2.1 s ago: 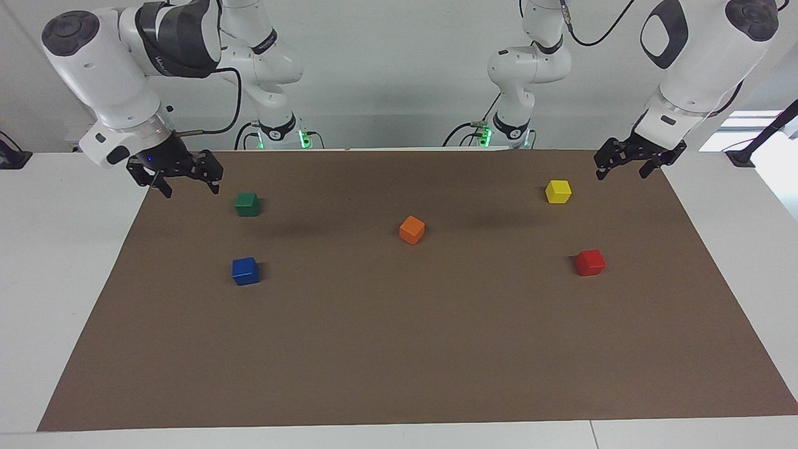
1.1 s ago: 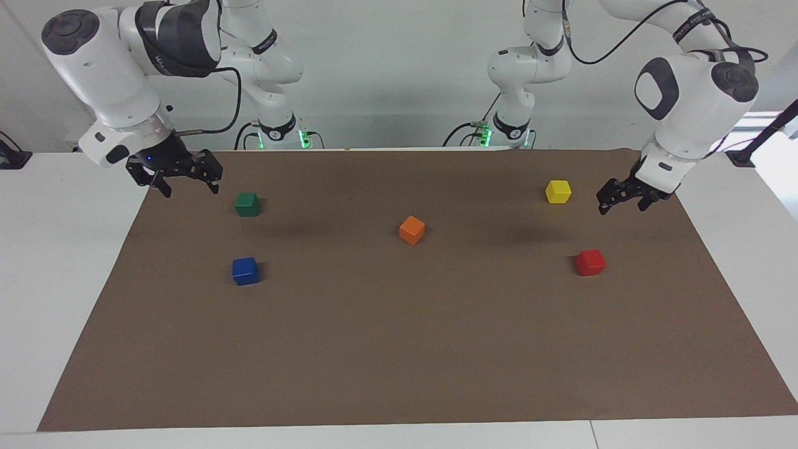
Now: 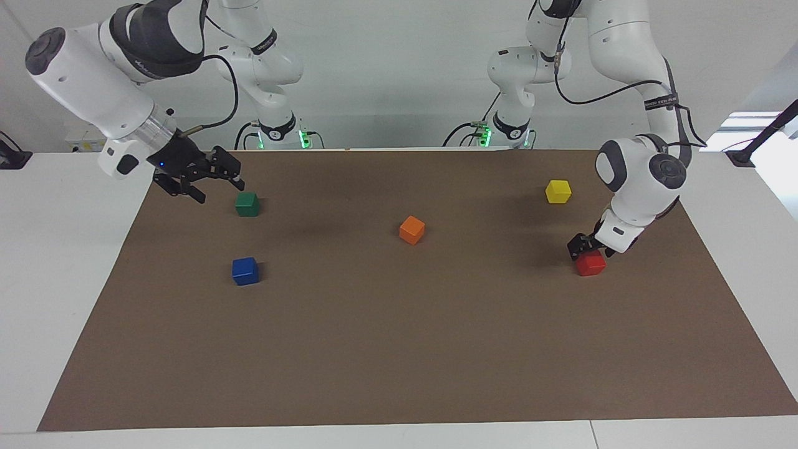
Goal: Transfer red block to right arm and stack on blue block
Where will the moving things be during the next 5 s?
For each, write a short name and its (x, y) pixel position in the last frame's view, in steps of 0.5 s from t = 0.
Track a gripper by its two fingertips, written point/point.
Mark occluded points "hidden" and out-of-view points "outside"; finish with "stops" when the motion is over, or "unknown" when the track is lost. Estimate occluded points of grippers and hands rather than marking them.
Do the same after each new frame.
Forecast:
red block: (590, 262) (596, 259) (601, 256) (593, 247) (562, 228) (513, 217) (447, 210) (417, 206) (412, 202) (403, 197) (393, 194)
robot's left gripper: (574, 259)/(606, 256) (572, 265)/(603, 262) (576, 266)/(595, 264) (593, 253)/(607, 246) (551, 239)/(555, 224) (507, 228)/(506, 211) (435, 220)/(434, 204) (410, 219)/(406, 202) (411, 218)/(405, 200) (399, 211)/(394, 193) (385, 208)/(380, 190)
robot's right gripper: (205, 199)/(241, 188) (263, 200)/(277, 175) (298, 188)/(286, 167) (324, 198)/(305, 180) (348, 192)/(327, 173) (359, 202)/(339, 184) (384, 211)/(367, 192) (392, 211)/(375, 192) (395, 210)/(379, 191) stops

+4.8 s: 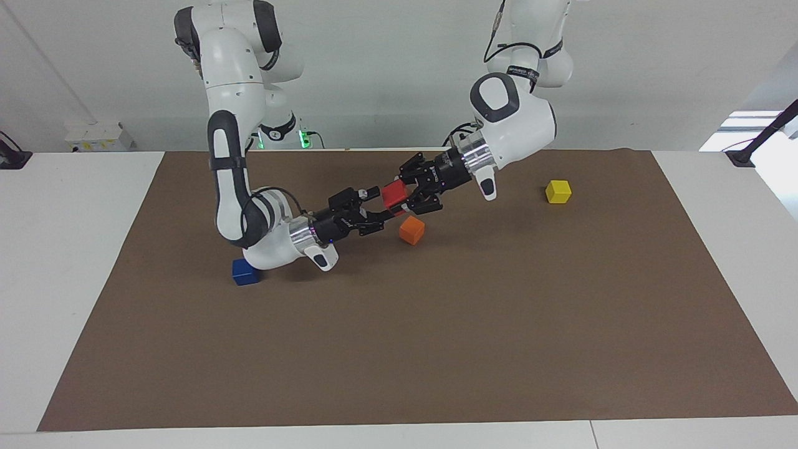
red block: (395, 195) (389, 193) (390, 194) (390, 195) (392, 197) (395, 199) (377, 201) (315, 214) (246, 218) (236, 247) (238, 259)
robot's left gripper: (391, 209)/(386, 191) (383, 208)/(378, 190) (384, 209)/(379, 191) (385, 209)/(379, 191) (395, 216)/(385, 186) (456, 237)/(439, 204) (510, 240)/(497, 212) (529, 228)/(532, 210) (552, 217)/(574, 211) (597, 202)/(633, 201) (611, 181)/(649, 179)
robot's right gripper: (396, 210)/(380, 191) (399, 209)/(383, 190) (401, 207)/(390, 194) (401, 206)/(392, 195) (402, 209)/(393, 197) (403, 210)/(394, 198) (383, 218)/(386, 202) (313, 223)/(327, 212) (232, 222)/(255, 218) (221, 253)/(246, 252) (227, 265)/(251, 264)

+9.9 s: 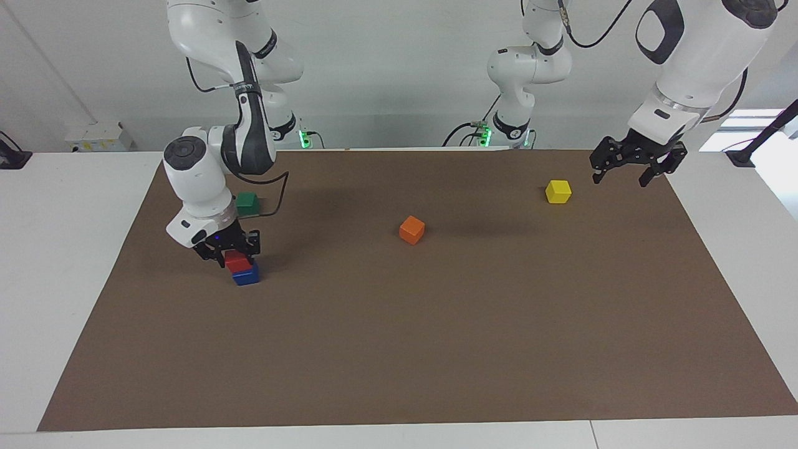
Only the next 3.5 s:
robot's right gripper: (224, 265)/(250, 262) (217, 263)/(255, 259) (218, 256)/(256, 252) (209, 234)/(249, 230) (197, 195)/(239, 190) (191, 178)/(233, 174) (182, 184)/(226, 181) (178, 184)/(221, 182)

